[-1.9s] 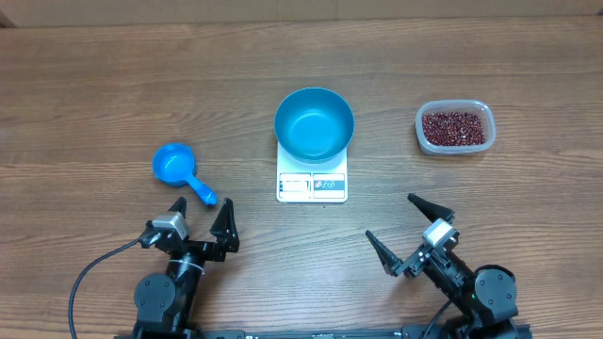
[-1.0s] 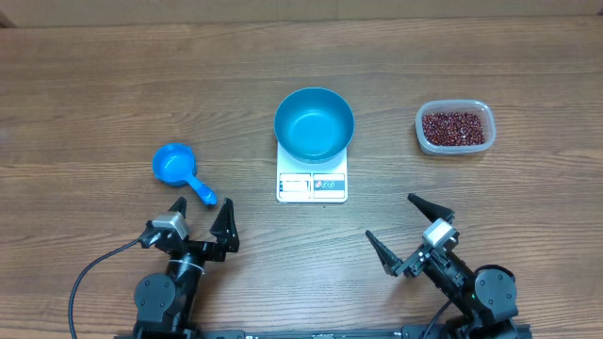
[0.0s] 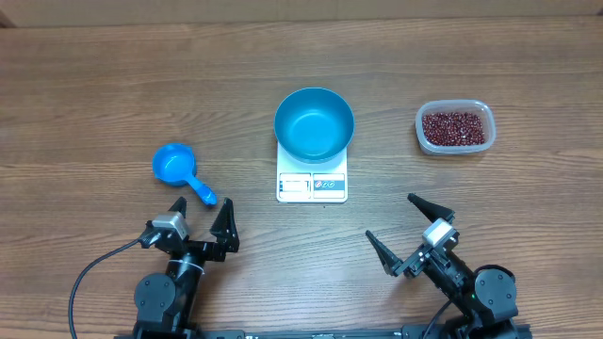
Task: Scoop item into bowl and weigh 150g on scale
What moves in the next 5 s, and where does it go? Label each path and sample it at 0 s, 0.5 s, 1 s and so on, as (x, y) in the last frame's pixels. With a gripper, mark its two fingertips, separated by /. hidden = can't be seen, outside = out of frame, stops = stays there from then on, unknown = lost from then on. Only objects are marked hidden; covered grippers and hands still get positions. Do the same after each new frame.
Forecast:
robot's left gripper: (186, 199)/(229, 201) (186, 199)/(229, 201) (186, 199)/(229, 201) (172, 209)/(222, 212) (135, 189)/(195, 184) (165, 175)/(218, 172) (149, 195)/(199, 176) (151, 205)/(194, 176) (171, 194)/(208, 165) (177, 198)/(207, 167) (185, 191)/(205, 168)

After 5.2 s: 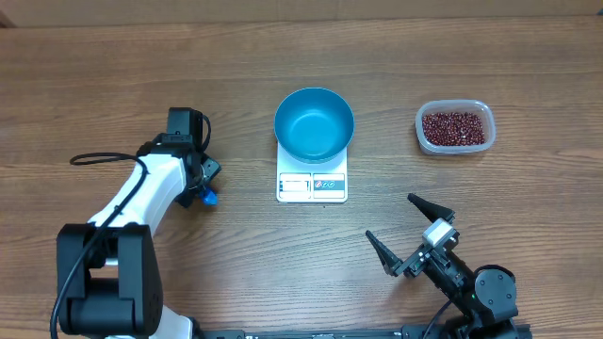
blue measuring scoop: (183, 172) (183, 172) (182, 169) (184, 159) (205, 151) (238, 158) (257, 159) (266, 157) (269, 154) stops
robot's left gripper: (187, 192)/(205, 172) (188, 191)/(203, 174) (192, 182)/(197, 176) (190, 173)/(194, 169) (222, 152)/(227, 148) (259, 154)/(265, 151) (271, 161)/(275, 156) (276, 163)/(280, 158) (279, 156)/(283, 150) stops
robot's right gripper: (369, 231)/(408, 196) (369, 231)/(408, 196) (369, 231)/(408, 196) (369, 231)/(408, 196) (370, 231)/(408, 196) (369, 231)/(407, 196) (364, 244)/(386, 214) (373, 231)/(375, 228) (374, 228)/(377, 223) (335, 189)/(352, 184) (292, 175)/(311, 170)

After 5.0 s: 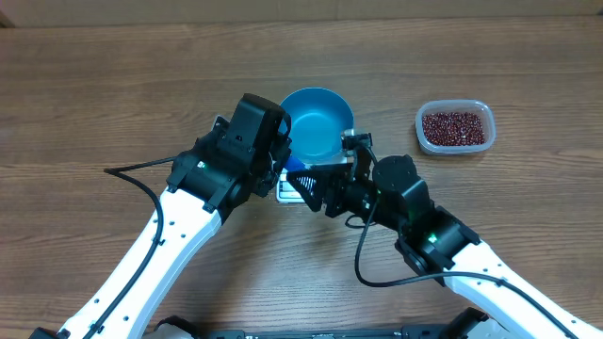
blue measuring scoop: (269, 151) (269, 151) hidden hidden hidden hidden hidden (303, 120) (381, 105) (441, 137) (454, 147)
robot's left gripper: (277, 155)/(280, 149) (282, 158)/(284, 152) (283, 158)/(286, 152) (285, 159)/(287, 153) (287, 161)/(289, 155) (286, 162)/(289, 155) (284, 168)/(297, 140) (286, 125)/(332, 107) (228, 140)/(286, 139) (246, 149)/(302, 162) (257, 159)/(310, 175)
robot's right gripper: (292, 175)/(311, 170) (294, 163)/(309, 159) (293, 162)/(306, 159) (293, 162)/(304, 160) (292, 163)/(301, 161) (293, 163)/(296, 162) (297, 167)/(297, 167) (321, 146)/(321, 146) (415, 130)/(416, 130) (465, 172)/(466, 172) (466, 177)/(466, 177)

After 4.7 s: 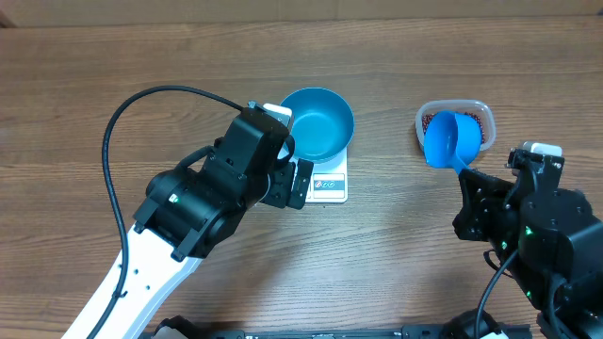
robot's left gripper: (249, 156)/(304, 171) (276, 170)/(305, 180) (311, 185)/(311, 185) (318, 183)/(318, 183) stops

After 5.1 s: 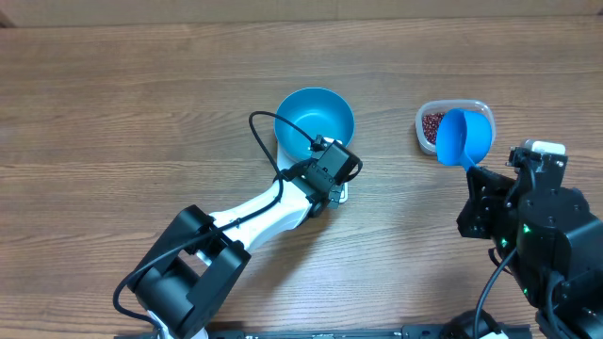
robot's left gripper: (318, 181)/(318, 181) (315, 187)/(315, 187) (318, 151)/(318, 151) (286, 191)/(286, 191) (279, 184)/(279, 184) (255, 175)/(306, 191) stops
robot's right gripper: (473, 172)/(474, 173) (473, 172)/(474, 173) (473, 173)/(474, 173) (473, 176)/(473, 176) (473, 181)/(473, 181) (473, 181)/(473, 181) (467, 169)/(467, 169) (464, 120)/(464, 120) (468, 109)/(468, 109) (462, 113)/(463, 113) (464, 117)/(464, 117)

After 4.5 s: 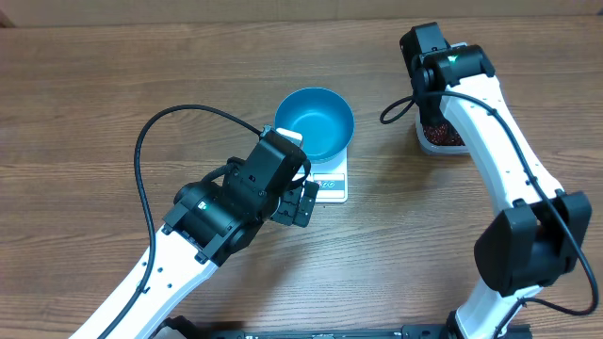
robot's right gripper: (462, 113)/(463, 113) (464, 117)/(464, 117) (454, 123)/(454, 123) (444, 126)/(444, 126) (444, 127)/(445, 127) (447, 132)/(447, 132) (448, 136)/(448, 136) (444, 137)/(444, 137) (450, 135)/(450, 135) (443, 141)/(443, 141) (444, 143)/(444, 143)

